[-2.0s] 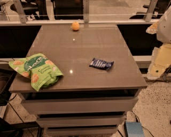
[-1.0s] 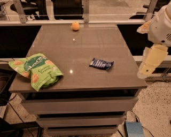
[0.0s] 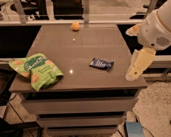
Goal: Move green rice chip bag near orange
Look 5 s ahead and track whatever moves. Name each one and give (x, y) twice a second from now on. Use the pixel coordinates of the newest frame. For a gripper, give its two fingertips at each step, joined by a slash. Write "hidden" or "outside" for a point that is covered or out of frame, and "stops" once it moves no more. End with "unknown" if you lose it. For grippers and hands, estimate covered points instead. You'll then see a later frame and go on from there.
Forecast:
green rice chip bag: (38, 70) (38, 70) (38, 70) (38, 70) (38, 70) (38, 70) (38, 70) (36, 71) (33, 71) (38, 65) (42, 60)
robot gripper: (129, 79)/(127, 33) (104, 82)/(106, 36) (79, 85)/(84, 39) (62, 91)/(70, 43) (60, 90)/(69, 42) (48, 93)/(58, 47) (39, 96)/(50, 53) (38, 93)/(46, 59) (37, 89)/(43, 63) (42, 83)/(47, 58) (47, 77)/(52, 53)

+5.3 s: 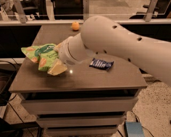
green rice chip bag: (45, 56) (65, 47) (85, 38) (100, 31) (102, 29) (104, 27) (101, 26) (95, 26) (90, 25) stops
robot gripper: (50, 73)/(55, 49) (68, 62)/(73, 41) (87, 52)/(91, 33) (101, 43)/(106, 26) (104, 40)/(108, 24) (106, 37)/(110, 22) (103, 36)/(107, 21) (98, 36)/(101, 21) (91, 35)/(95, 21) stops

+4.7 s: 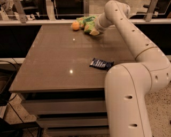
robot gripper: (91, 34)/(94, 21) (90, 35)/(94, 20) (90, 37)/(94, 17) (90, 38)/(95, 14) (90, 38)/(95, 14) (89, 38)/(94, 17) (89, 38)/(95, 16) (89, 39)/(95, 16) (89, 38)/(92, 21) (90, 36)/(92, 21) (89, 35)/(92, 22)

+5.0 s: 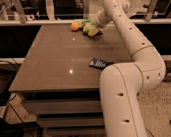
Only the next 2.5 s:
robot gripper: (89, 35)/(92, 22) (90, 37)/(94, 15) (92, 35)/(97, 5) (100, 38)/(108, 8) (109, 41)/(119, 11) (114, 43)/(126, 13)

